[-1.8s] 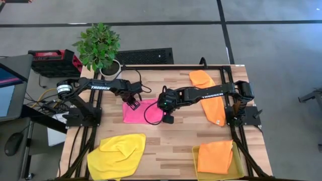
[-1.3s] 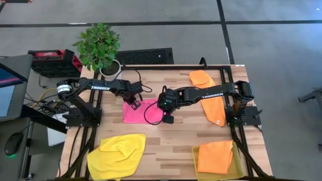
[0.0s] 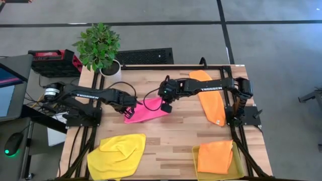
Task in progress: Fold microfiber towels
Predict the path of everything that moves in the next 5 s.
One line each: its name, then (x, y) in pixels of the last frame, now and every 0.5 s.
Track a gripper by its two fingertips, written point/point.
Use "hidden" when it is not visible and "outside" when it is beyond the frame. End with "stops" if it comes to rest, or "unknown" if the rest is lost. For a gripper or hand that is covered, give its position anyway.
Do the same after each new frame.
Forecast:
pink microfiber towel: (146, 109) (147, 109) (147, 109) (148, 109) (148, 109) (148, 109) (151, 108) (156, 107) (160, 107) stops
robot's left gripper: (123, 109)/(123, 109) (124, 108)/(125, 108) (125, 102)/(128, 105) (130, 112)/(132, 117) (128, 118)/(129, 123) (128, 119)/(129, 124) (131, 118)/(131, 119) (147, 111)/(147, 111) (159, 104)/(159, 104) (163, 103)/(163, 103) (163, 101)/(163, 105)
robot's right gripper: (163, 99)/(163, 98) (163, 99)/(164, 97) (163, 100)/(165, 93) (164, 107)/(164, 99) (164, 110)/(163, 102) (164, 109)/(163, 101) (166, 108)/(165, 101) (172, 103)/(172, 96) (177, 103)/(177, 96) (179, 101)/(179, 94) (179, 101)/(179, 94)

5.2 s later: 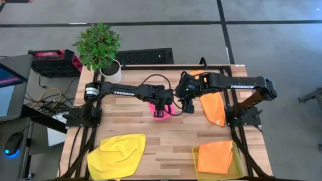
robot's left gripper: (163, 101)/(163, 106) (161, 99)/(161, 104) (151, 91)/(153, 97) (146, 92)/(149, 97) (147, 92)/(149, 97) (147, 92)/(149, 97) (147, 93)/(149, 97) (147, 93)/(149, 98) (146, 93)/(149, 98) (145, 98)/(147, 104) (143, 101)/(146, 107)
robot's right gripper: (179, 101)/(179, 94) (181, 101)/(181, 94) (167, 109)/(166, 103) (160, 113)/(159, 106) (162, 106)/(161, 100) (163, 109)/(163, 104) (168, 103)/(168, 97) (170, 104)/(170, 99) (168, 103)/(168, 97) (169, 120)/(166, 114) (172, 126)/(168, 121)

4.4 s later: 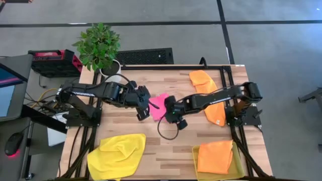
pink microfiber towel: (161, 107) (161, 107) (161, 107) (161, 107) (161, 107) (162, 107) (167, 108) (183, 115) (199, 129) (208, 141) (213, 150)
robot's left gripper: (145, 98)/(148, 103) (143, 101)/(146, 106) (143, 101)/(145, 107) (142, 101)/(145, 106) (142, 101)/(144, 106) (142, 101)/(144, 106) (142, 101)/(144, 106) (143, 101)/(146, 107) (146, 101)/(148, 107) (152, 103)/(153, 109) (153, 103)/(154, 109)
robot's right gripper: (169, 118)/(166, 113) (172, 125)/(168, 121) (169, 123)/(166, 118) (168, 119)/(165, 114) (169, 118)/(166, 112) (169, 117)/(167, 112) (174, 114)/(174, 114) (188, 120)/(188, 120) (205, 132)/(205, 132) (216, 144)/(216, 144) (221, 160)/(221, 160)

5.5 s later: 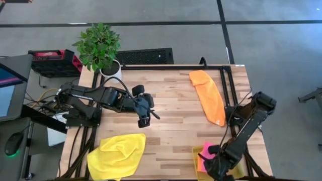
yellow microfiber towel: (117, 157) (117, 157) (117, 157) (117, 157) (117, 157) (117, 157) (117, 157) (120, 153) (124, 145) (131, 133) (132, 131)
robot's left gripper: (153, 103)/(154, 109) (153, 115)/(152, 121) (153, 115)/(153, 121) (149, 115)/(149, 121) (134, 125)/(136, 130) (135, 142)/(137, 147) (133, 139)/(135, 142) (134, 135)/(137, 139) (142, 123)/(145, 127) (147, 102)/(150, 105) (145, 109)/(148, 112)
robot's right gripper: (218, 171)/(218, 171) (217, 171)/(217, 170) (218, 173)/(217, 169) (223, 176)/(221, 167) (210, 146)/(210, 137) (201, 127)/(199, 118) (199, 121)/(197, 112) (199, 121)/(197, 111) (198, 118)/(196, 108) (197, 114)/(195, 105) (196, 114)/(195, 105)

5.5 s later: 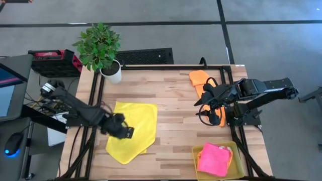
robot's left gripper: (123, 135)/(128, 136) (110, 144)/(115, 144) (106, 145)/(111, 146) (107, 147)/(112, 147) (113, 150)/(116, 151) (125, 147)/(125, 147) stops
robot's right gripper: (196, 114)/(195, 105) (196, 114)/(195, 105) (196, 114)/(195, 105) (196, 114)/(195, 105) (196, 114)/(195, 105) (192, 117)/(190, 108) (176, 126)/(172, 118) (167, 146)/(162, 139) (157, 152)/(152, 146) (154, 154)/(148, 149) (155, 154)/(150, 150)

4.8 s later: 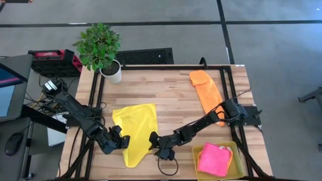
robot's left gripper: (127, 147)/(127, 147) (128, 147)/(128, 147) (129, 147)/(129, 147) (129, 147)/(129, 147) (130, 142)/(130, 142) (132, 147)/(132, 147) (124, 147)/(124, 147) (123, 148)/(124, 148) (123, 148)/(127, 148) (134, 129)/(138, 131) (142, 124)/(146, 125)
robot's right gripper: (154, 154)/(149, 149) (153, 151)/(150, 148) (153, 148)/(152, 147) (157, 144)/(157, 144) (165, 137)/(165, 137) (166, 130)/(166, 129) (166, 126)/(165, 125) (166, 128)/(165, 125) (163, 126)/(162, 123) (164, 122)/(163, 118) (166, 119)/(166, 115)

